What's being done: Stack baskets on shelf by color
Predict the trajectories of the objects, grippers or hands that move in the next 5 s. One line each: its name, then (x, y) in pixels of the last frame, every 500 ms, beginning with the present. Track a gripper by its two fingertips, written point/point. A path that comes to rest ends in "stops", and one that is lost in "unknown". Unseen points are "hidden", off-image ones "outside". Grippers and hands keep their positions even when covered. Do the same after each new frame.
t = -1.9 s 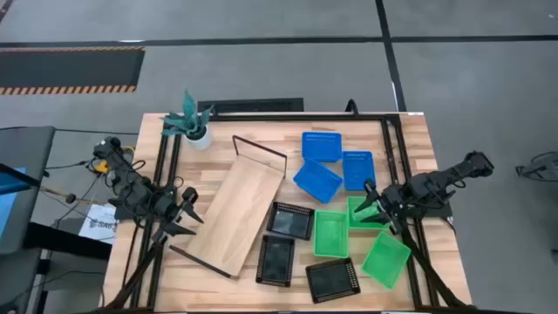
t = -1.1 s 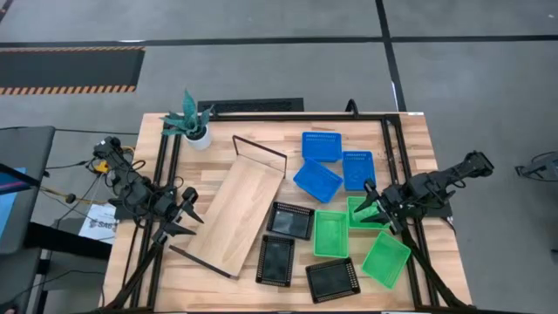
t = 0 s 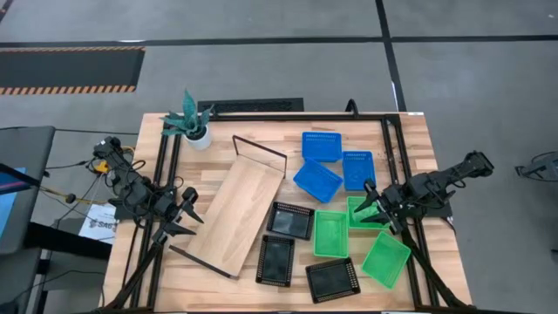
blue plastic basket: (317, 181) (317, 181) (317, 181) (317, 181) (317, 181) (317, 181) (317, 181) (317, 181) (319, 178) (323, 171) (319, 167)
robot's left gripper: (203, 224)/(197, 234) (204, 222)/(198, 233) (206, 218)/(200, 228) (209, 205)/(205, 214) (201, 174)/(201, 182) (199, 166)/(200, 173) (208, 172)/(209, 181) (213, 179)/(215, 188) stops
robot's right gripper: (360, 222)/(354, 212) (360, 222)/(354, 212) (360, 222)/(354, 211) (364, 219)/(357, 208) (361, 197)/(357, 187) (358, 167)/(362, 156) (338, 184)/(341, 173) (330, 196)/(328, 185) (332, 200)/(329, 190) (331, 193)/(330, 191) (323, 179)/(323, 178)

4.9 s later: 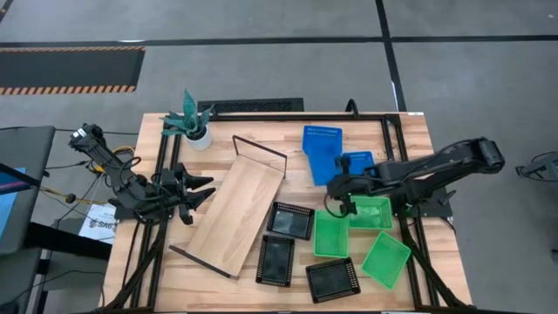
blue plastic basket: (326, 165) (292, 174) (258, 184) (247, 185) (252, 181) (257, 176) (258, 177) (255, 177) (253, 176) stops
robot's left gripper: (213, 179)/(215, 188) (213, 179)/(215, 188) (205, 173)/(205, 183) stops
robot's right gripper: (327, 184)/(327, 183) (298, 181)/(298, 179) (267, 195)/(266, 194) (264, 199)/(264, 199) (270, 190)/(269, 189) (274, 188)/(273, 188) (276, 188)/(272, 185) (271, 191)/(264, 185) (281, 189)/(273, 181) (278, 177)/(274, 169) (272, 185)/(267, 179)

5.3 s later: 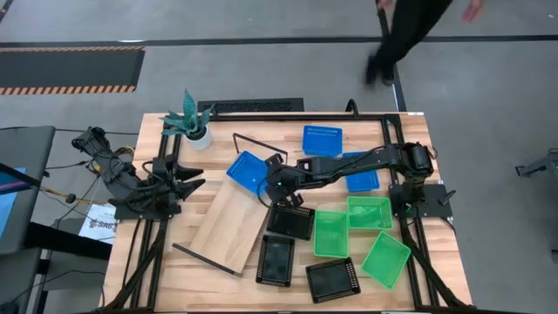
robot's right gripper: (272, 188)/(269, 181) (255, 197)/(253, 190) (252, 202)/(250, 195) (260, 203)/(258, 196) (255, 180)/(255, 174) (260, 168)/(261, 161) (259, 179)/(260, 172) (260, 179)/(260, 173) (263, 184)/(263, 177) (259, 186)/(259, 179) (290, 159)/(291, 149)

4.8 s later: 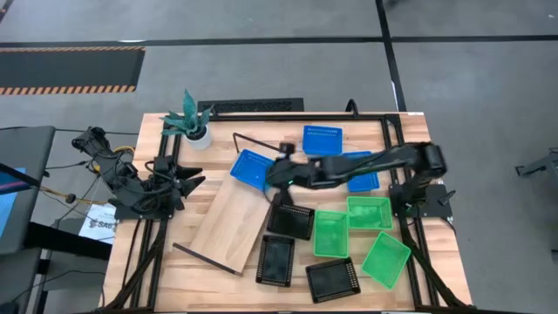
blue plastic basket: (323, 141) (323, 141) (323, 141) (323, 140) (323, 134) (319, 129) (304, 141) (272, 167) (248, 170) (250, 164) (256, 161)
robot's left gripper: (202, 170)/(205, 177) (202, 170)/(205, 177) (201, 167)/(204, 174) (201, 166)/(204, 174) (201, 167)/(204, 174) (200, 166)/(204, 173) (199, 164)/(203, 171) (192, 154)/(195, 162) (192, 157)/(195, 166) stops
robot's right gripper: (267, 172)/(268, 165) (319, 159)/(321, 147) (324, 158)/(327, 147) (324, 156)/(326, 147) (324, 145)/(324, 145) (321, 132)/(322, 132) (298, 171)/(299, 171) (268, 196)/(268, 195) (243, 189)/(244, 188) (250, 182)/(251, 180) (256, 180)/(257, 178)

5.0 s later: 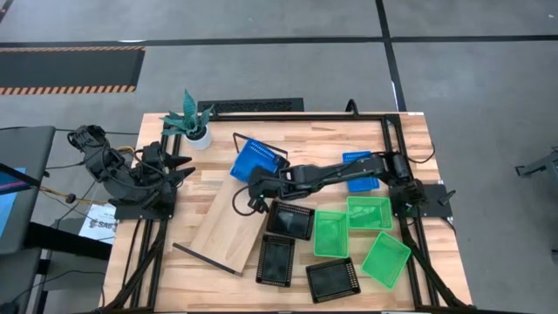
blue plastic basket: (360, 171) (360, 171) (360, 171) (360, 171) (360, 171) (360, 171) (360, 171) (360, 171) (357, 167) (327, 152) (273, 146)
robot's right gripper: (256, 180)/(257, 178) (255, 181)/(258, 177) (253, 181)/(257, 173) (252, 181)/(255, 174) (253, 185)/(255, 180) (283, 187)/(286, 183) (332, 179)/(343, 171) (341, 182)/(354, 176) (344, 179)/(345, 178) (325, 159)/(326, 158) (261, 167)/(261, 167)

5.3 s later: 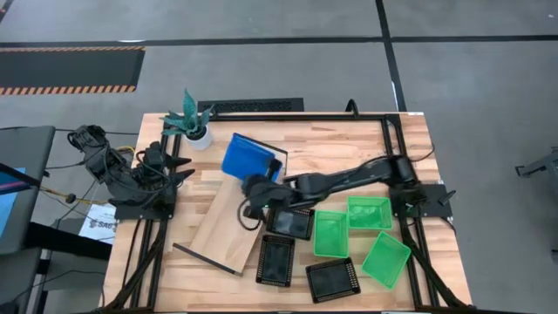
blue plastic basket: (248, 159) (251, 159) (255, 160) (257, 160) (257, 163) stops
robot's right gripper: (245, 178)/(245, 177) (252, 177)/(252, 176) (256, 180)/(257, 179) (257, 178)/(258, 177) (258, 179)/(259, 176) (258, 178)/(260, 173) (259, 183)/(261, 177) (294, 224)/(296, 217) (301, 240)/(303, 230) (301, 236)/(303, 229) (305, 231)/(305, 231)

